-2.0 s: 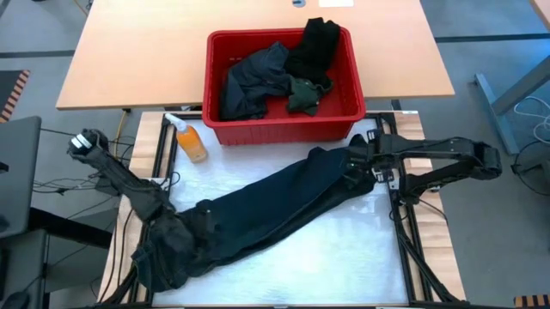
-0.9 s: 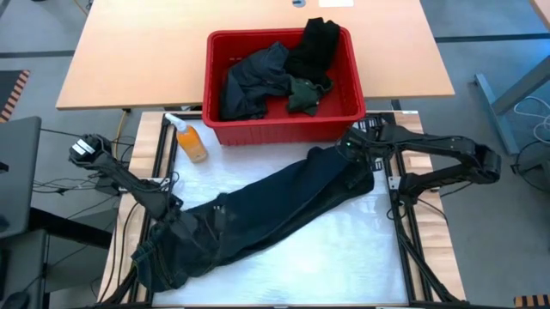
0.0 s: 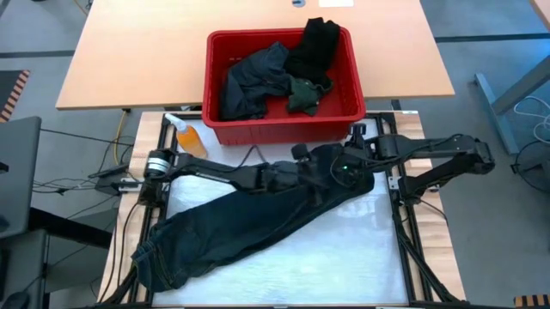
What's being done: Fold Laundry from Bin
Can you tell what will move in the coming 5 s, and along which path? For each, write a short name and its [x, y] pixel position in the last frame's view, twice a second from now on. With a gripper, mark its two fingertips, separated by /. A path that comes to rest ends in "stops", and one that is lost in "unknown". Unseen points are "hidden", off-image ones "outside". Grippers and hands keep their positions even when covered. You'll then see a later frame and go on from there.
dark blue jeans: [249, 215] [249, 215] [248, 216] [248, 216] [248, 215] [247, 214] [247, 213] [247, 213] [254, 209] [259, 207] [260, 206]
robot's left gripper: [328, 159]/[333, 175] [327, 145]/[335, 159] [326, 152]/[327, 154] [296, 151]/[296, 151] [281, 166]/[281, 166] [283, 166]/[283, 166] [284, 167]/[284, 167] stops
robot's right gripper: [343, 149]/[343, 148] [334, 155]/[334, 154] [333, 160]/[333, 156] [354, 165]/[359, 158] [345, 159]/[352, 154] [346, 181]/[349, 174] [350, 183]/[353, 175] [358, 164]/[358, 164] [387, 148]/[389, 147] [385, 147]/[396, 144] [323, 180]/[328, 171]

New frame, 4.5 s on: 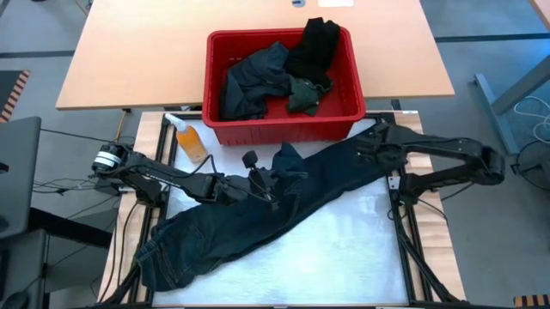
dark blue jeans: [259, 207] [260, 206] [261, 206] [261, 206] [262, 205] [265, 204] [269, 203] [278, 199] [283, 197] stops
robot's left gripper: [284, 171]/[284, 171] [286, 170]/[286, 170] [287, 173]/[287, 173] [288, 173]/[288, 173] [286, 170]/[289, 177] [275, 192]/[276, 201] [265, 211]/[265, 219] stops
robot's right gripper: [385, 147]/[396, 144] [323, 180]/[328, 171] [304, 179]/[308, 168] [298, 181]/[300, 170] [318, 172]/[318, 170] [368, 127]/[368, 125] [390, 113]/[390, 111] [413, 97]/[413, 95] [418, 95]/[417, 93] [392, 109]/[391, 108] [404, 105]/[403, 103]

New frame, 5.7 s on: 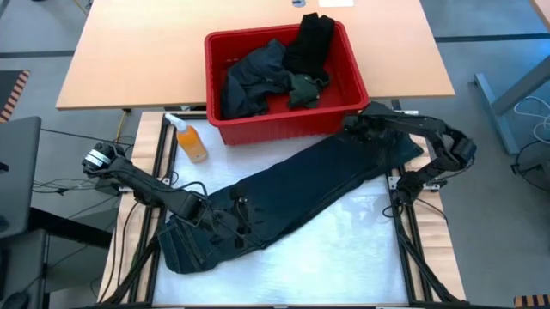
robot's left gripper: [264, 211]/[264, 220] [264, 208]/[265, 217] [265, 208]/[265, 217] [263, 208]/[263, 217] [260, 207]/[261, 216] [261, 206]/[261, 215] [261, 203]/[262, 212] [255, 210]/[255, 218] [245, 253]/[243, 262] [223, 279]/[222, 287] [241, 252]/[241, 260]
robot's right gripper: [393, 151]/[398, 138] [373, 124]/[388, 120] [355, 80]/[369, 84] [377, 71]/[392, 75] [388, 73]/[403, 72] [391, 98]/[406, 95] [379, 112]/[392, 107] [384, 52]/[400, 53] [350, 129]/[353, 116] [317, 210]/[320, 195] [298, 216]/[304, 203]

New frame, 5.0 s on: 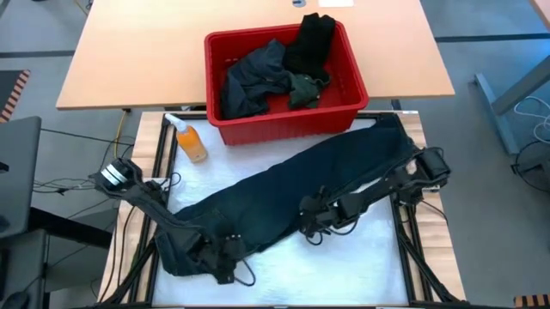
dark blue jeans: [282, 198] [269, 210] [261, 216] [261, 217] [256, 222] stops
robot's left gripper: [241, 252]/[241, 260] [212, 271]/[212, 279] [213, 265]/[212, 273] [262, 230]/[262, 238] [219, 246]/[219, 254] stops
robot's right gripper: [298, 216]/[304, 203] [300, 229]/[304, 215] [332, 179]/[341, 168] [346, 165]/[357, 156] [352, 160]/[365, 153] [344, 179]/[356, 173] [324, 208]/[334, 200] [341, 189]/[353, 181] [348, 194]/[360, 188] [345, 192]/[347, 191] [361, 165]/[362, 164]

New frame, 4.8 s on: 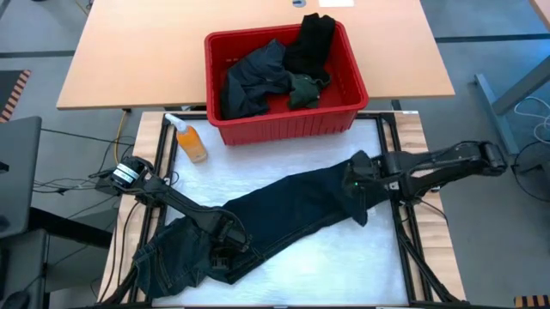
robot's right gripper: [355, 175]/[356, 174] [364, 160]/[364, 159] [357, 161]/[367, 153] [357, 171]/[369, 165] [358, 170]/[359, 169] [364, 154]/[364, 154] [368, 159]/[375, 154] [358, 171]/[368, 165] [361, 177]/[370, 172] [358, 174]/[359, 174] [375, 172]/[375, 172]

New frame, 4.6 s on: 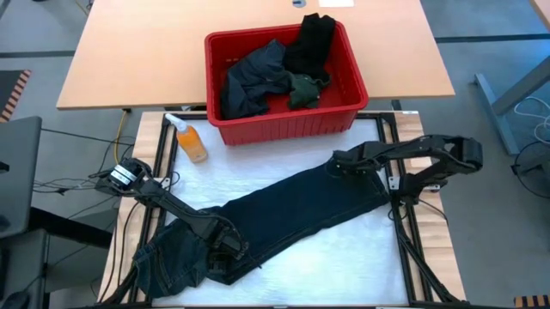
dark blue jeans: [256, 225] [256, 225] [256, 225] [256, 225] [256, 225] [256, 225] [257, 227] [260, 232] [262, 233] [262, 237] [260, 232]
robot's left gripper: [215, 249]/[214, 256] [217, 247]/[216, 255] [217, 246]/[216, 254] [217, 246]/[216, 254] [217, 246]/[216, 254] [214, 246]/[213, 254] [218, 240]/[217, 248] [221, 234]/[221, 242] [222, 242]/[221, 250] [215, 253]/[214, 261] [202, 239]/[203, 247]
robot's right gripper: [361, 174]/[361, 174] [370, 173]/[371, 172] [364, 190]/[368, 181] [373, 203]/[371, 194] [369, 204]/[366, 196] [373, 192]/[373, 191] [376, 201]/[376, 201] [383, 212]/[383, 212] [400, 211]/[400, 211] [398, 217]/[397, 214] [370, 216]/[373, 208]

